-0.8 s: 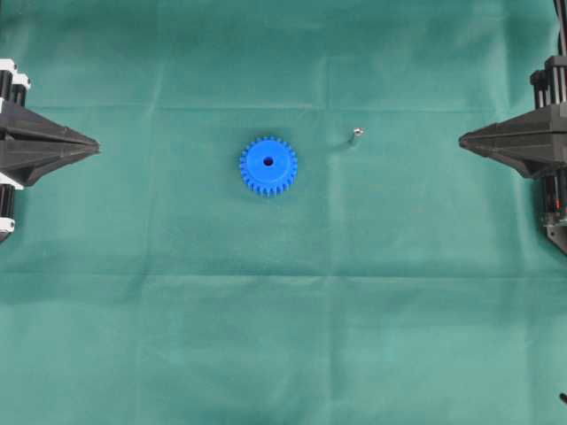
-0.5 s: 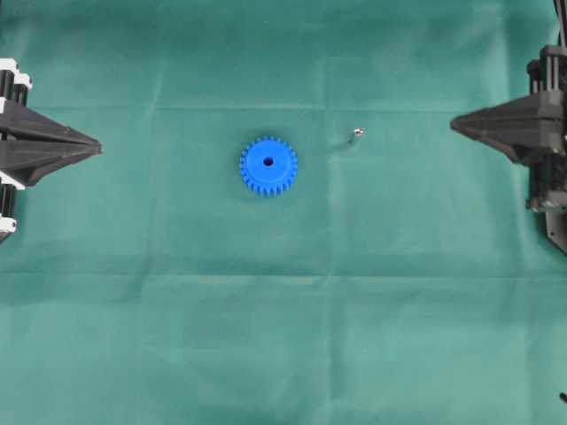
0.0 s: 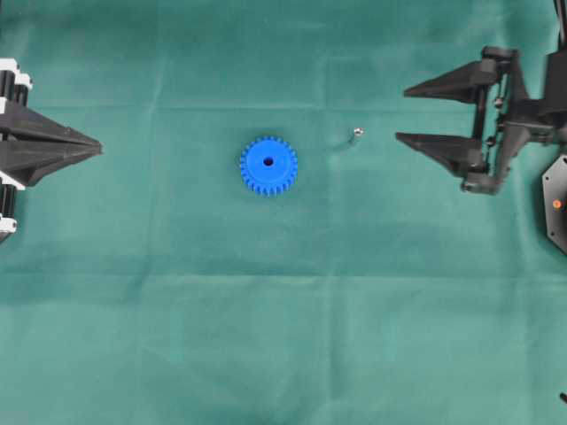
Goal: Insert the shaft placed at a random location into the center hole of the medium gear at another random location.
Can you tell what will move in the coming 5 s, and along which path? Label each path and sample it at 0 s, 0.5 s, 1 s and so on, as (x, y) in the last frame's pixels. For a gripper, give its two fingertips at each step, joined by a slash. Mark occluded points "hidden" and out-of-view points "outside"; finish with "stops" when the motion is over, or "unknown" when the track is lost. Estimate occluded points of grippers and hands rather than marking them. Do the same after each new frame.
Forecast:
small metal shaft: (355, 137) (355, 137) (355, 137) (355, 137) (355, 133) (355, 127) (355, 121) (334, 125) (294, 137) (270, 146) (266, 149)
right gripper: (404, 93)/(395, 135) (377, 101)/(367, 139) (360, 108)/(348, 142) (357, 115)/(349, 138) (353, 121)/(351, 131) (353, 115)/(350, 126) (353, 109)/(350, 120) (333, 112)/(330, 124) (292, 124)/(290, 136) (265, 132)/(264, 145) (260, 135)/(259, 148)

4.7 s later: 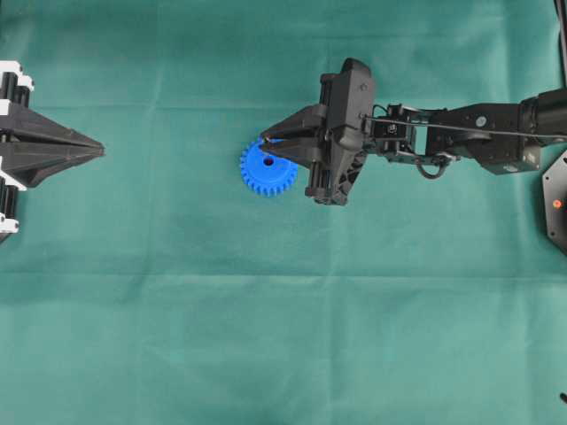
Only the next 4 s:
small metal shaft: (266, 148) (266, 149) (266, 150) (267, 151) (266, 150) (266, 150) (267, 157) (269, 161) (269, 164)
right gripper: (260, 135)/(260, 147) (260, 136)/(259, 148) (260, 138)/(258, 150) (260, 139)/(258, 151) (260, 137)/(258, 150) (260, 138)/(258, 150) (262, 145)/(259, 157) (264, 150)/(261, 162) (266, 148)/(261, 171)

